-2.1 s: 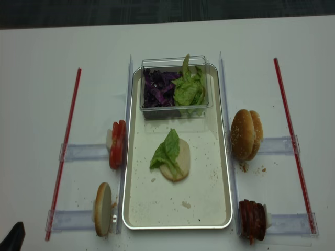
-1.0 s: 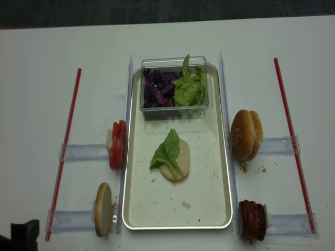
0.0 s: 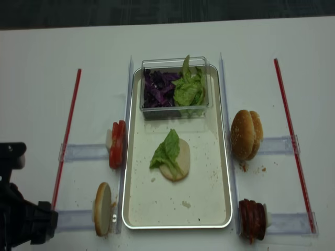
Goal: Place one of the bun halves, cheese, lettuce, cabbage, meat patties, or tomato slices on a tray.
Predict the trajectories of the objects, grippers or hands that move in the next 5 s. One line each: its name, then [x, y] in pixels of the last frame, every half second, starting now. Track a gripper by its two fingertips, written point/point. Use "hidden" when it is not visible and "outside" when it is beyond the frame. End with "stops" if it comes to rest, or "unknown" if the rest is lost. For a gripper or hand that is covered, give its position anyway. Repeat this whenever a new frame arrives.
black robot gripper: [13, 243]/[51, 236] [22, 190]/[60, 188] [42, 170]/[78, 170] [63, 151]/[97, 153] [83, 132]/[115, 136] [96, 135]/[127, 139] [108, 137]/[140, 142] [113, 144]/[143, 150] [116, 147]/[135, 151] [118, 146]/[126, 148] [119, 144]/[124, 145]

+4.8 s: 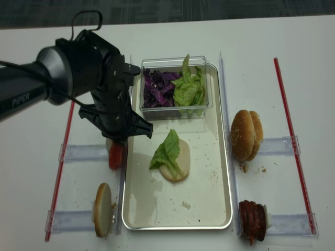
red tomato slice: [120, 144] [120, 142] [144, 143] [168, 144] [178, 146] [179, 149] [178, 154] [177, 158] stops
black robot gripper: [119, 145]/[124, 146] [119, 142]/[124, 143] [141, 143]/[146, 144] [162, 143]/[168, 145] [172, 146]/[177, 147] [174, 149]/[180, 150] [169, 151]/[183, 153] [164, 153]/[187, 157] [159, 153]/[187, 157] [157, 144]/[185, 148] [157, 122]/[188, 128]

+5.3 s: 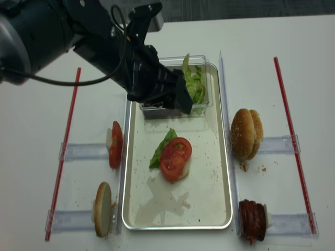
black robot gripper: [155, 107]/[188, 113] [120, 111]/[149, 119] [89, 102]/[122, 112] [64, 109]/[101, 116] [40, 122]/[78, 124] [18, 155]/[59, 147] [3, 215]/[47, 193] [0, 238]/[35, 222] [1, 231]/[31, 217] [9, 227]/[26, 220] [17, 223]/[22, 223]

